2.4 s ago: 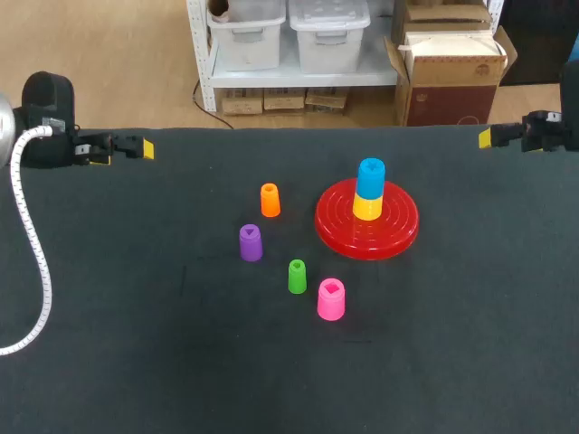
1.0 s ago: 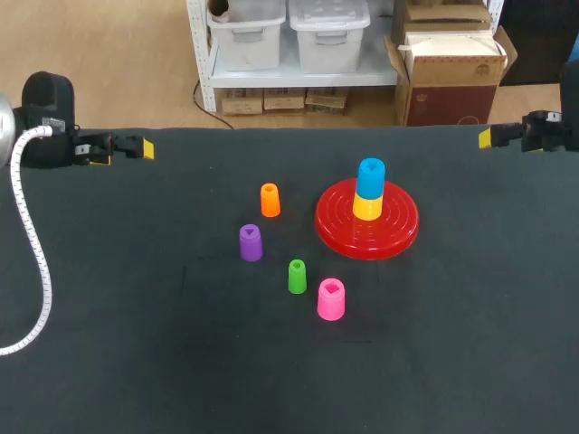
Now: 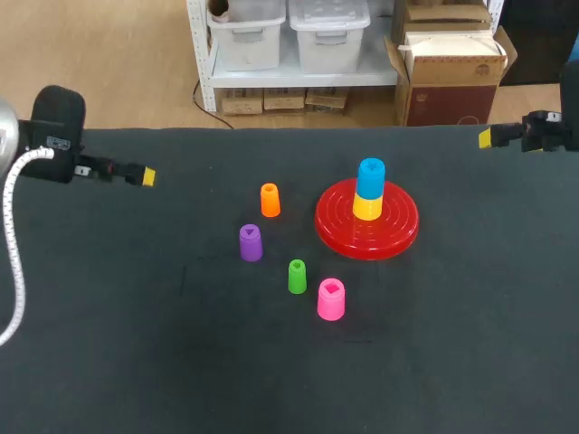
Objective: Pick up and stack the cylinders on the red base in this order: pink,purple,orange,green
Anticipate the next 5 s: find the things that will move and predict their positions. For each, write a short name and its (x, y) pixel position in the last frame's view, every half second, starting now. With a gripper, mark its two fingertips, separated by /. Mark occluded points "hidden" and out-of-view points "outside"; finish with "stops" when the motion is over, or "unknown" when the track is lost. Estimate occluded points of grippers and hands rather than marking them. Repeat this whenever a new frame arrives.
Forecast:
robot's left gripper: (110, 174)/(149, 180) (130, 172)/(156, 201) (137, 157)/(157, 185) (138, 170)/(157, 200) stops
robot's right gripper: (483, 143)/(523, 146) (483, 143)/(523, 146) (483, 143)/(523, 146) (483, 143)/(523, 146) (483, 143)/(523, 146) (472, 153)/(512, 152) (410, 260)/(439, 229) (362, 301)/(377, 252) (337, 311)/(351, 264) (334, 312)/(349, 265) (329, 314)/(341, 271)

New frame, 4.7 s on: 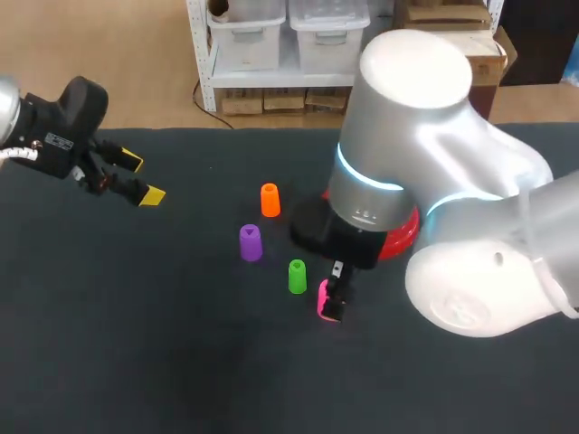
pink cylinder: (331, 299) (330, 296) (333, 262) (369, 177) (373, 167) (376, 157) (373, 155) (374, 160) (373, 157) (373, 156) hidden
robot's right gripper: (331, 315)/(345, 268) (329, 311)/(339, 275) (329, 268)/(335, 250) (375, 165)/(384, 149) (375, 146)/(385, 134) (379, 154)/(389, 142) (374, 151)/(385, 139) (375, 157)/(385, 145) (366, 155)/(383, 134) (316, 206)/(335, 168) (278, 238)/(290, 198)

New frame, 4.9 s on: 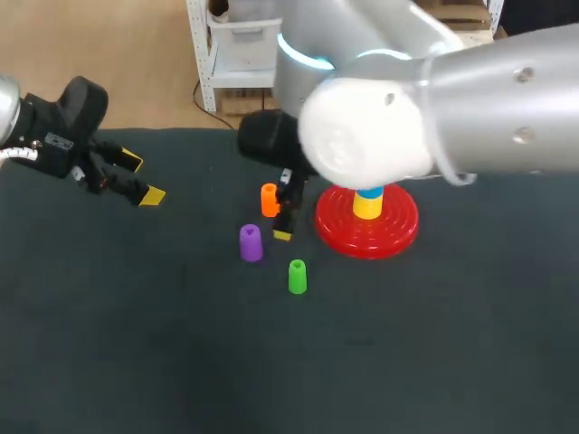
purple cylinder: (251, 243) (251, 243) (251, 243) (251, 243) (251, 243) (251, 243) (255, 197) (323, 130) (351, 120) (363, 124) (376, 129)
robot's right gripper: (285, 235)/(297, 194) (265, 225)/(282, 190) (273, 229)/(288, 191) (247, 252)/(255, 212) (245, 252)/(256, 216) (252, 244)/(258, 226) (250, 205)/(255, 192) (322, 116)/(332, 104) (377, 117)/(388, 107) (383, 130)/(395, 121) (381, 125)/(392, 116)

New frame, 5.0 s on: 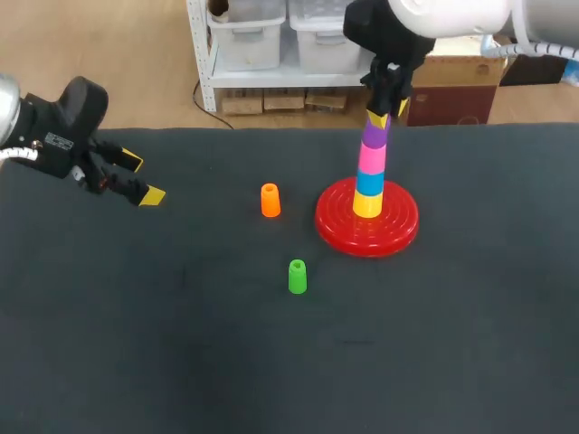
orange cylinder: (270, 200) (270, 200) (270, 200) (270, 200) (270, 200) (270, 200) (270, 200) (270, 200) (270, 200) (271, 191) (279, 147)
robot's right gripper: (381, 125)/(392, 116) (375, 129)/(386, 121) (370, 128)/(385, 113) (303, 161)/(324, 126) (276, 205)/(292, 173) (270, 212)/(288, 182) (264, 210)/(283, 179) (264, 208)/(278, 185) (268, 203)/(278, 189) (266, 200)/(276, 185) (273, 154)/(280, 144)

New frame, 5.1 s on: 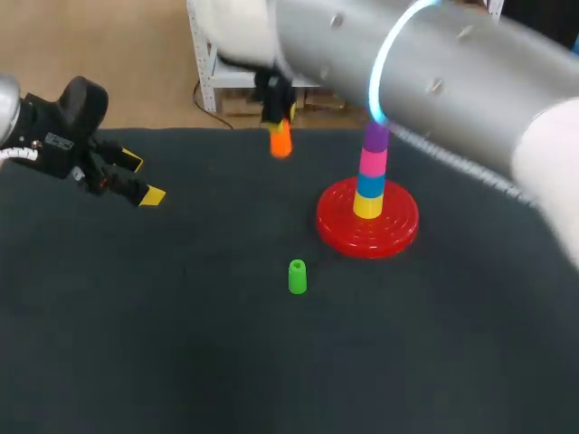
orange cylinder: (280, 138) (332, 85) (392, 89) (379, 94) (378, 94) (382, 97) (382, 101) (382, 104) stops
robot's right gripper: (279, 132)/(285, 122) (337, 66)/(347, 56) (391, 79)/(401, 70) (376, 87)/(386, 79) (380, 86)/(390, 78) (384, 89)/(395, 81) (383, 94)/(393, 86) (383, 95)/(393, 87) (381, 105)/(391, 97) (381, 107)/(392, 98) (355, 100)/(386, 62)

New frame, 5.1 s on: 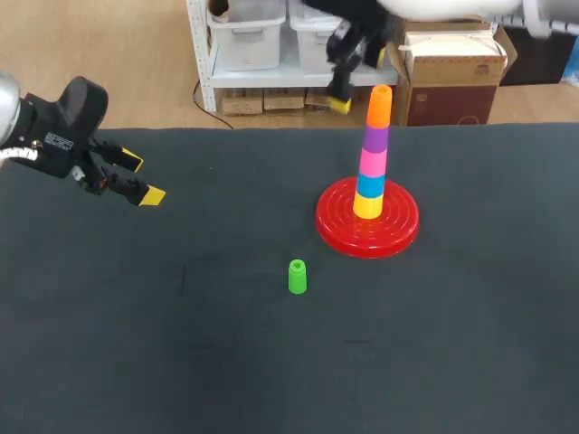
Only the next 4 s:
green cylinder: (297, 277) (297, 277) (297, 277) (297, 277) (297, 277) (299, 226) (319, 169) (351, 130) (382, 91)
robot's right gripper: (342, 109)/(369, 67) (303, 254)/(313, 209) (297, 292)/(308, 249) (291, 285)/(301, 251) (295, 278)/(302, 255) (295, 250)/(298, 240) (340, 98)/(346, 88) (390, 53)/(398, 43) (397, 65)/(405, 56)

